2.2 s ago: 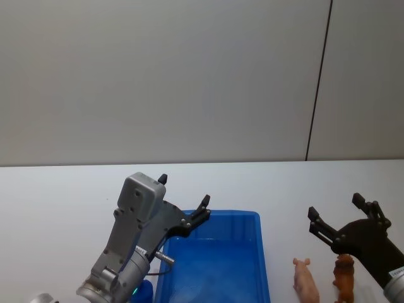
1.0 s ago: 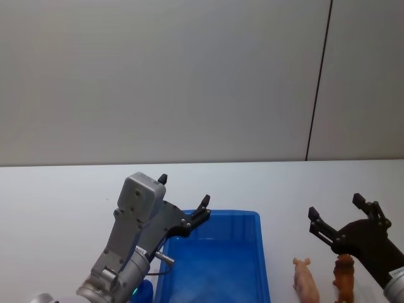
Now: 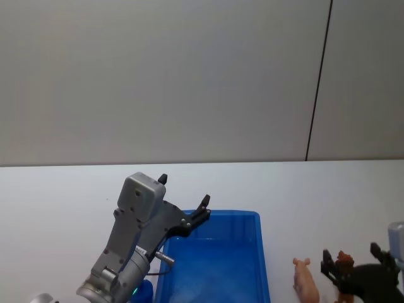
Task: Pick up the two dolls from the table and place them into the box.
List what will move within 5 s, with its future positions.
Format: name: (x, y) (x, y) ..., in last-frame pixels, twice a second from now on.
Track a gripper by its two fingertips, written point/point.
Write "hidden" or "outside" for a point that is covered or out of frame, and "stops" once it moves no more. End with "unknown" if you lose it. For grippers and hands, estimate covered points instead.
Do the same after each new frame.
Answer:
brown toy lion: (344, 279) (342, 277) (341, 275) (333, 269) (303, 250) (272, 230) (228, 257) (205, 280) (202, 283) stops
robot's right gripper: (325, 254)/(370, 246) (327, 281)/(371, 275) (333, 289)/(357, 287) (336, 283)/(349, 281) (323, 255)/(336, 253) (278, 238)/(290, 234) (229, 239)/(250, 230) (234, 242)/(272, 228) (271, 244)/(312, 233) (290, 263)/(333, 253) (294, 282)/(332, 273)

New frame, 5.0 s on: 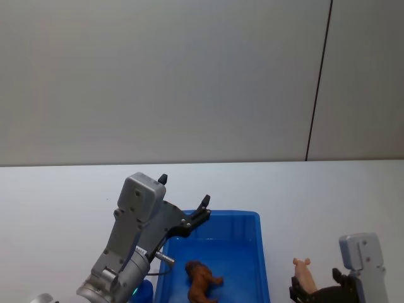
pink toy pig: (306, 282) (304, 278) (302, 270) (266, 273) (230, 275) (229, 280) stops
robot's left gripper: (164, 177)/(204, 197) (164, 177)/(204, 197) (164, 177)/(204, 197) (164, 177)/(204, 197) (164, 177)/(204, 197) (164, 177)/(204, 197) (164, 177)/(204, 197) (162, 179)/(202, 199) (139, 193)/(180, 211) (118, 215)/(157, 233) (108, 235)/(145, 254)
robot's right gripper: (294, 282)/(332, 273) (300, 291)/(320, 287) (297, 280)/(313, 276) (271, 253)/(286, 248) (229, 245)/(251, 234) (227, 250)/(265, 233) (269, 248)/(311, 236) (297, 248)/(341, 239) (306, 248)/(351, 240) (309, 248)/(354, 240) (310, 248)/(355, 240)

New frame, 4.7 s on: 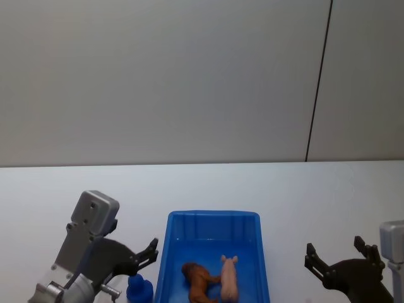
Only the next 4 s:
blue toy with round knob: (140, 290) (140, 290) (140, 290) (140, 290) (140, 290) (138, 283) (136, 271) (132, 241) (143, 222)
robot's left gripper: (114, 223)/(152, 241) (105, 241)/(141, 260) (105, 253)/(140, 273) (113, 260)/(146, 281) (120, 267)/(145, 283) (128, 270)/(140, 278) (127, 257)/(135, 263) (121, 225)/(128, 229) (144, 207)/(148, 210)

